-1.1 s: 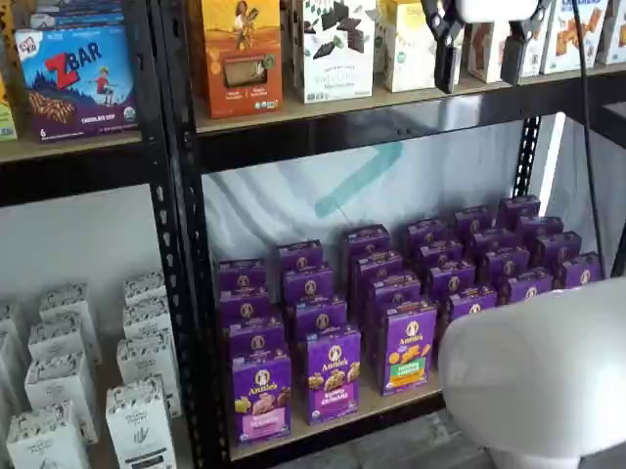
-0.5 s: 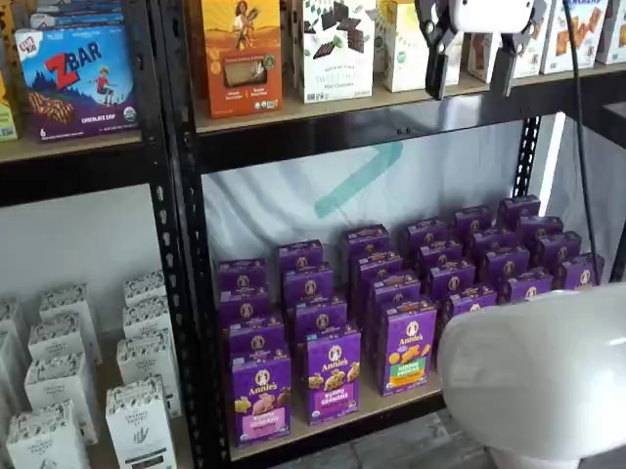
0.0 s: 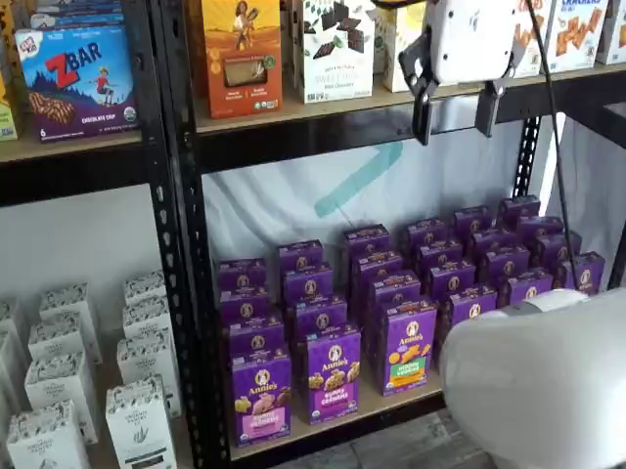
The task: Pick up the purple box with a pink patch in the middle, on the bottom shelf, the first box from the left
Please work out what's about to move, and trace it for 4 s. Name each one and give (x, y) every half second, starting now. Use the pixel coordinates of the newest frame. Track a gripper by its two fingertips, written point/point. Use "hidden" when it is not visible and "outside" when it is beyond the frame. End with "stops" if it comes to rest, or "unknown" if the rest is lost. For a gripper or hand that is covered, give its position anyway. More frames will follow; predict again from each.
robot gripper: (424, 145)/(487, 137) (407, 191)/(467, 182) (389, 226)/(445, 217) (379, 263)/(431, 254) (369, 303)/(419, 294) (356, 332)/(406, 320) (342, 345)/(390, 333) (330, 348)/(376, 336) (317, 351)/(362, 339)

